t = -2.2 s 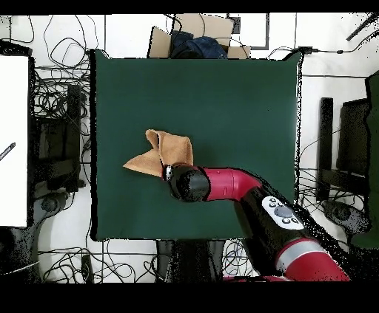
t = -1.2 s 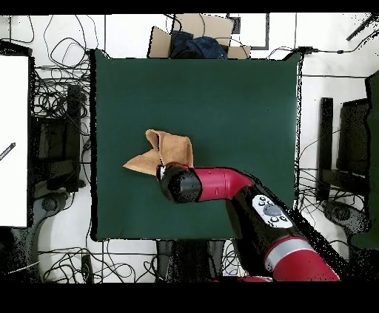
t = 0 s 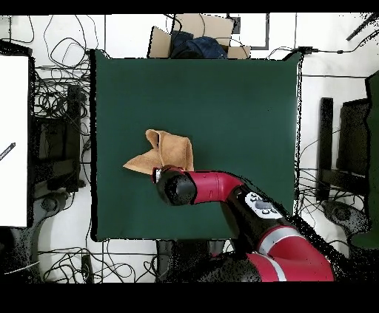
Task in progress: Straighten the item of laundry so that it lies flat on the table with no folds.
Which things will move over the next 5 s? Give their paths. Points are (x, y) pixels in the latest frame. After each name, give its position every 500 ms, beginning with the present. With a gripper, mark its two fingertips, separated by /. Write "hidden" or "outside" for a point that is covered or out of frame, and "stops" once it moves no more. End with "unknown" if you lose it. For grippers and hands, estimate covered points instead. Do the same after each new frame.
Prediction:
gripper: (160, 170)/(171, 169) (164, 171)/(164, 171) (163, 174)/(163, 174) (162, 169)/(173, 168) (164, 168)/(175, 168) (161, 173)/(172, 173) (160, 177)/(171, 176) (161, 177)/(172, 176) (163, 173)/(174, 172) (164, 172)/(175, 171) (161, 173)/(172, 172)

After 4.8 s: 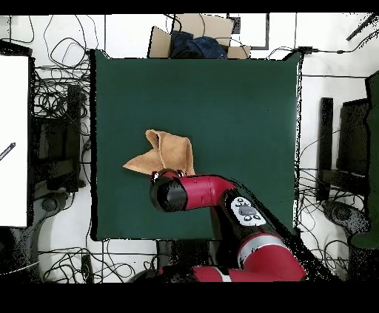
gripper: (162, 173)/(173, 171) (160, 175)/(171, 174) (159, 174)/(170, 173) (159, 174)/(170, 173) (165, 172)/(169, 171) (169, 168)/(169, 168) (164, 165)/(170, 164) (159, 165)/(170, 164) (166, 172)/(177, 171) (169, 171)/(179, 170) (171, 171)/(180, 170)

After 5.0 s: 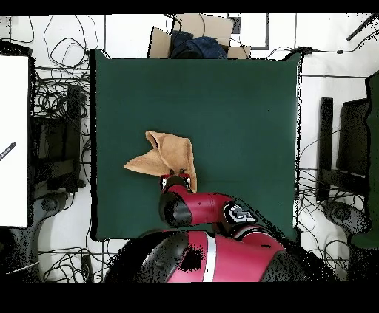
orange towel: (167, 161) (168, 161) (169, 163) (172, 171) (178, 177) (184, 178) (197, 183) (202, 182) (210, 174) (220, 168) (230, 155)
gripper: (170, 171)/(180, 170) (177, 170)/(177, 170) (177, 170)/(177, 170) (182, 184)/(183, 184) (190, 194)/(190, 194) (194, 194)/(194, 194) (206, 199)/(207, 199) (211, 199)/(211, 199) (217, 183)/(217, 183) (229, 177)/(230, 178) (244, 161)/(246, 161)

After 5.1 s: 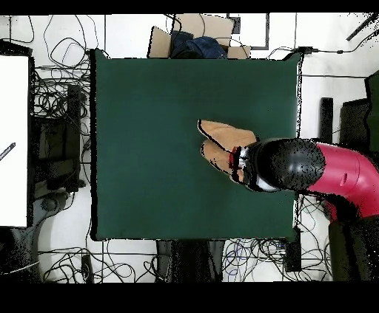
gripper: (243, 158)/(248, 159) (238, 151)/(252, 152) (233, 149)/(247, 150) (207, 149)/(221, 148) (189, 154)/(202, 153) (180, 162)/(192, 161) (178, 165)/(190, 164) (180, 163)/(192, 162) (185, 156)/(197, 155) (192, 159)/(204, 158) (194, 164)/(205, 163)

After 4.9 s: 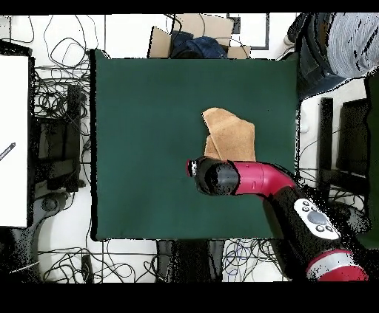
gripper: (194, 163)/(205, 162) (195, 166)/(206, 165) (197, 168)/(208, 167) (197, 167)/(208, 166) (196, 171)/(206, 170) (196, 170)/(206, 170) (196, 170)/(206, 170) (196, 170)/(206, 170) (203, 170)/(207, 170) stops

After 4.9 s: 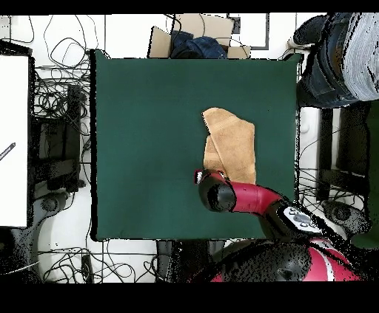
orange towel: (229, 150) (228, 152) (221, 155) (208, 159) (181, 165) (167, 162) stops
gripper: (205, 170)/(205, 170) (203, 173)/(204, 173) (199, 177)/(199, 177) (189, 177)/(189, 177) (174, 183)/(175, 183) (174, 179)/(174, 179) (176, 170)/(184, 171) (177, 166)/(191, 168) (181, 168)/(195, 170) (180, 169)/(193, 170) (167, 171)/(180, 172)

